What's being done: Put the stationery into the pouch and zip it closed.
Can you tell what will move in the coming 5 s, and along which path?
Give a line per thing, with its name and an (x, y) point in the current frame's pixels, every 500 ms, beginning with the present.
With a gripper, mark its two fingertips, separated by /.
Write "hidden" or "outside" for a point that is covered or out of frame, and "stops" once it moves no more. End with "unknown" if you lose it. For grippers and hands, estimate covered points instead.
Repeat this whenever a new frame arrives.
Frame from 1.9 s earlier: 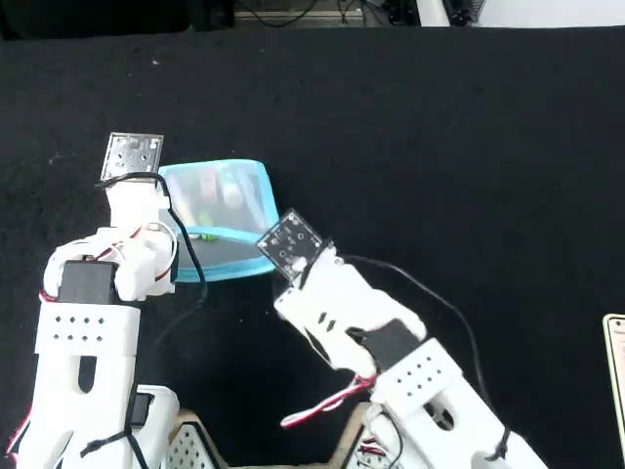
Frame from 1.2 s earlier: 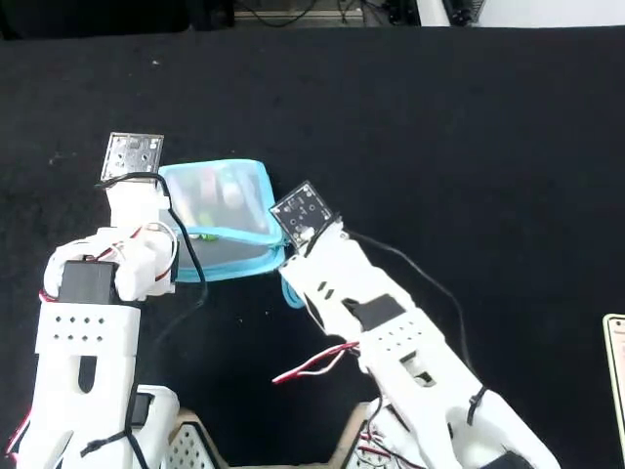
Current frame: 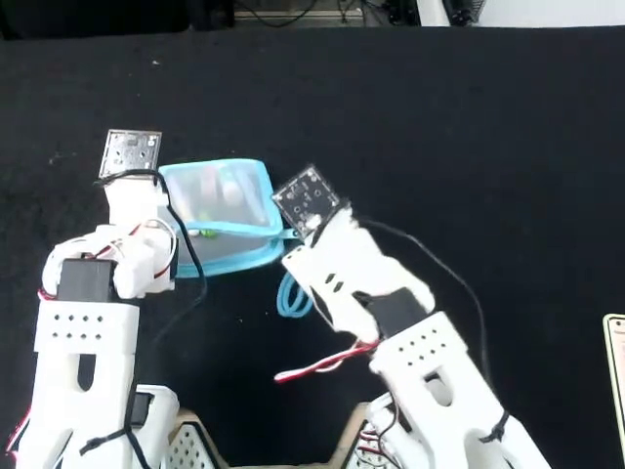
blue-trimmed mesh pouch: (214, 219) (210, 210) (203, 192) (200, 197) (198, 191) (191, 260) (191, 257) (191, 244) (193, 243) (195, 242) (189, 241)
left gripper: (149, 226)/(159, 226) (149, 211)/(158, 211) (142, 189)/(152, 189) (139, 189)/(151, 187) (122, 164)/(185, 163) (104, 170)/(170, 170) (97, 191)/(164, 191) (95, 209)/(162, 211) (78, 251)/(152, 257) (134, 260)/(196, 279) (107, 222)/(173, 234)
right gripper: (291, 235)/(299, 230) (285, 216)/(293, 210) (277, 199)/(285, 193) (273, 201)/(281, 195) (273, 201)/(281, 195) (256, 195)/(264, 188) (248, 184)/(256, 177) (242, 168)/(250, 161) (248, 170)/(256, 163) (248, 170)/(256, 163) (253, 175)/(261, 168)

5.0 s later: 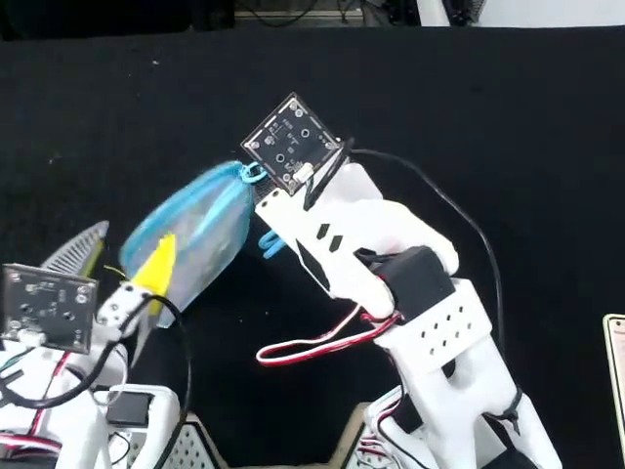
blue-trimmed mesh pouch: (189, 241) (197, 243) (237, 204) (239, 183) (238, 180) (230, 164) (226, 182) (224, 207) (221, 232) (218, 234) (215, 229)
left gripper: (107, 222)/(173, 234) (98, 189)/(164, 193) (65, 221)/(140, 218) (141, 219)/(200, 233) (132, 218)/(194, 233) (134, 237)/(200, 255) (129, 229)/(192, 242) (121, 214)/(181, 219) (114, 199)/(170, 196) (113, 191)/(170, 187) (115, 184)/(172, 182)
right gripper: (253, 175)/(261, 168) (253, 173)/(261, 166) (266, 128)/(275, 120) (259, 104)/(269, 96) (251, 99)/(261, 91) (251, 80)/(261, 72) (240, 103)/(250, 95) (226, 137)/(236, 129) (213, 171)/(222, 162) (210, 178)/(220, 169) (210, 178)/(220, 169)

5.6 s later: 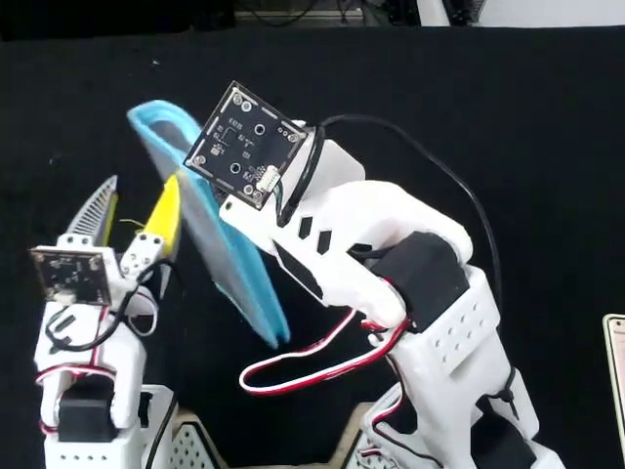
blue-trimmed mesh pouch: (211, 224) (210, 234) (210, 245) (211, 246) (212, 246) (213, 246) (213, 245) (214, 240) (215, 234) (215, 225) (216, 217)
left gripper: (116, 176)/(175, 175) (128, 210)/(189, 214) (140, 243)/(203, 253) (132, 237)/(196, 245) (124, 231)/(189, 237) (123, 226)/(188, 231) (149, 223)/(208, 232) (169, 214)/(207, 222) (185, 211)/(210, 220) (196, 214)/(217, 223) (208, 216)/(224, 225)
right gripper: (210, 178)/(220, 169) (206, 192)/(216, 183) (202, 205)/(212, 196) (202, 205)/(212, 196) (202, 205)/(212, 196) (202, 205)/(212, 196) (204, 204)/(213, 195) (211, 199)/(221, 190) (224, 201)/(234, 192) (241, 209)/(252, 201) (259, 218)/(270, 209)

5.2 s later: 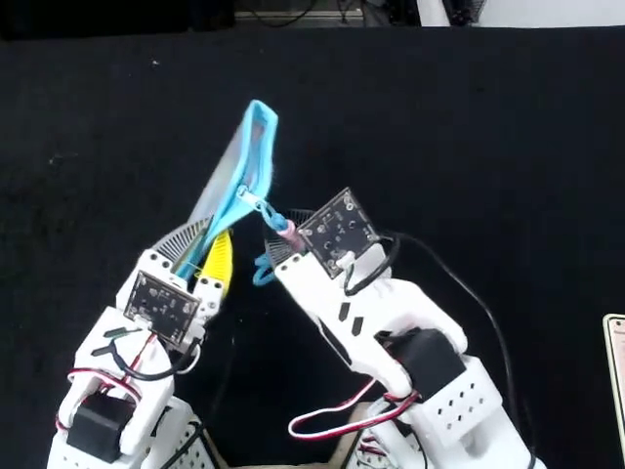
blue-trimmed mesh pouch: (216, 214) (218, 216) (218, 217) (216, 218) (226, 231) (232, 240) stops
left gripper: (213, 217)/(227, 227) (216, 218)/(229, 229) (219, 223)/(232, 235) (216, 226)/(230, 237) (232, 239)/(245, 252) (244, 247)/(255, 260) stops
right gripper: (266, 221)/(277, 212) (271, 224)/(284, 215) (298, 210)/(309, 195) (280, 225)/(302, 205) (270, 247)/(305, 216) (275, 249)/(309, 211) (287, 243)/(310, 211) (299, 240)/(312, 220) (297, 240)/(310, 216) (291, 241)/(313, 207) (291, 236)/(316, 204)

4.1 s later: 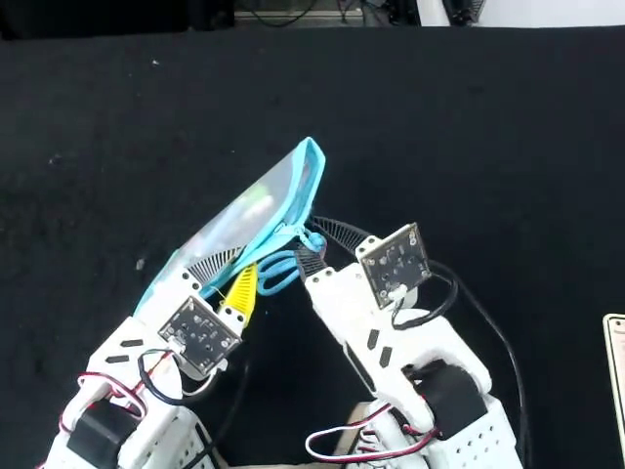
blue-trimmed mesh pouch: (232, 240) (232, 240) (232, 239) (231, 238) (233, 238) (235, 239) (236, 239) (235, 237) (220, 243) (231, 234) (241, 224)
left gripper: (245, 247)/(257, 261) (245, 247)/(257, 261) (244, 246)/(255, 259) (244, 245)/(255, 258) (245, 245)/(257, 258) (248, 246)/(259, 260) (250, 248)/(261, 261) (250, 247)/(261, 259) (248, 255)/(259, 266) (249, 242)/(261, 252) (251, 229)/(262, 237)
right gripper: (296, 241)/(310, 216) (290, 240)/(313, 205) (291, 235)/(317, 203) (294, 229)/(311, 205) (308, 217)/(319, 200) (328, 201)/(342, 189) (347, 182)/(360, 173) (345, 170)/(358, 162) (339, 180)/(351, 175) (334, 180)/(346, 174) (329, 181)/(341, 172)

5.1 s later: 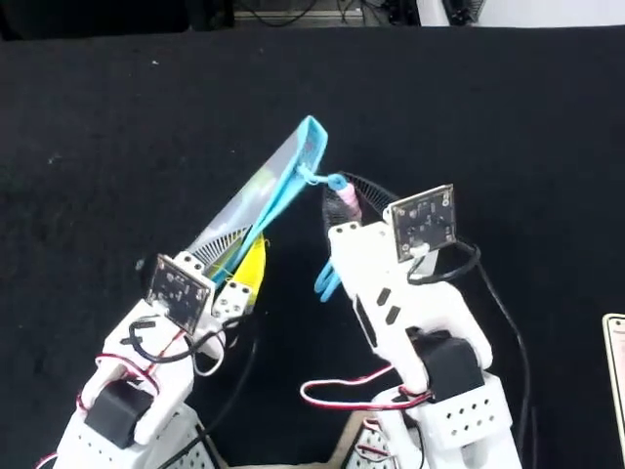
left gripper: (251, 226)/(263, 234) (243, 238)/(255, 246) (244, 238)/(254, 247) (244, 239)/(254, 248) (244, 239)/(254, 248) (244, 229)/(259, 240) (237, 206)/(269, 220) (241, 200)/(274, 216) (249, 204)/(277, 219) (252, 213)/(270, 226) (251, 217)/(267, 231)
right gripper: (327, 181)/(340, 172) (304, 213)/(348, 178) (304, 209)/(345, 178) (303, 205)/(342, 178) (309, 201)/(331, 182) (309, 200)/(323, 185) (298, 202)/(312, 190) (295, 202)/(308, 191) (295, 202)/(308, 191) (294, 207)/(306, 195) (296, 212)/(308, 201)

